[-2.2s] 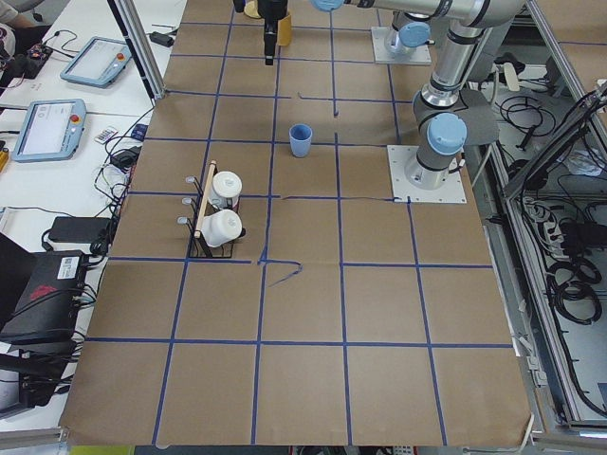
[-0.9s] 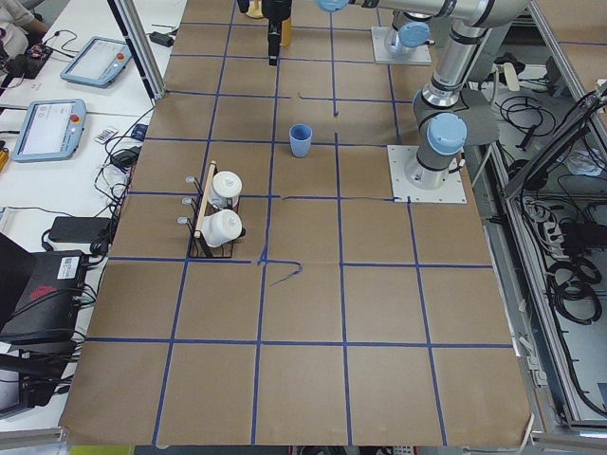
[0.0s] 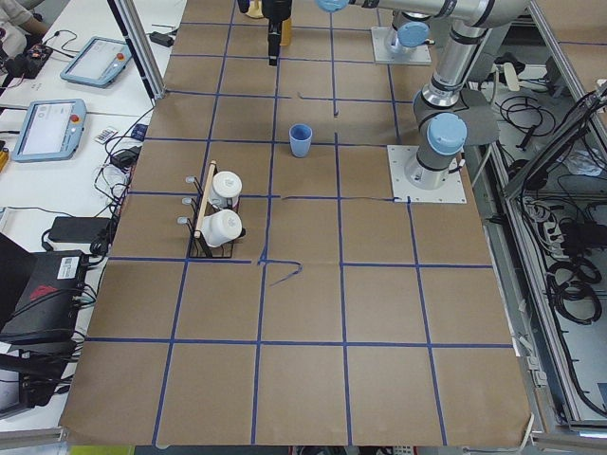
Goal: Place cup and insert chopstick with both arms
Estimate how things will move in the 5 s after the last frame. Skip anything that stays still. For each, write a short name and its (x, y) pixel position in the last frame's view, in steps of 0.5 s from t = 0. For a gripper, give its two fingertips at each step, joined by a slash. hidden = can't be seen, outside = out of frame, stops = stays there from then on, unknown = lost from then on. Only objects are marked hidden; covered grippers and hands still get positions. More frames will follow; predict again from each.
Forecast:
light blue cup: (301, 140) (301, 140) (301, 140) (301, 140) (301, 140) (301, 140) (301, 140) (298, 134) (289, 118) (280, 102) (272, 92)
right gripper: (273, 65)/(273, 62) (279, 87)/(278, 82) (287, 110)/(286, 103) (296, 127)/(294, 119) (295, 135)/(293, 126) (295, 142)/(294, 133) (298, 150)/(297, 141) (297, 148)/(296, 138) (290, 128)/(289, 120) (283, 109)/(282, 101) (276, 97)/(274, 89)

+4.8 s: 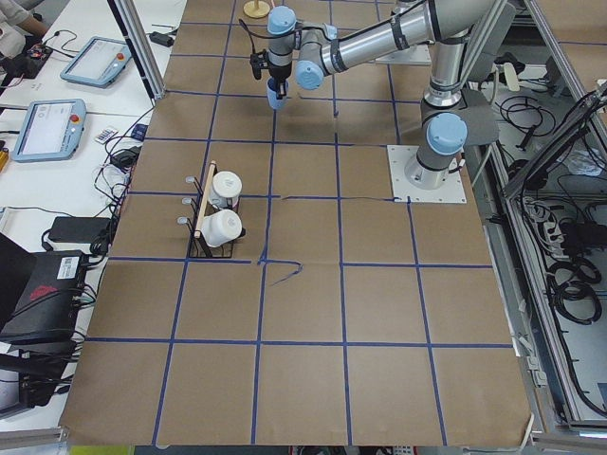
light blue cup: (276, 94) (268, 90) (261, 87) (256, 84) stops
right gripper: (280, 99)/(278, 91) (272, 95)/(270, 88) (264, 92)/(262, 84) (258, 88)/(256, 81) (254, 84)/(254, 76) (257, 82)/(257, 75) (263, 80)/(263, 74) (269, 78)/(269, 72) (275, 76)/(276, 70) (278, 74)/(278, 68) (278, 72)/(279, 66)

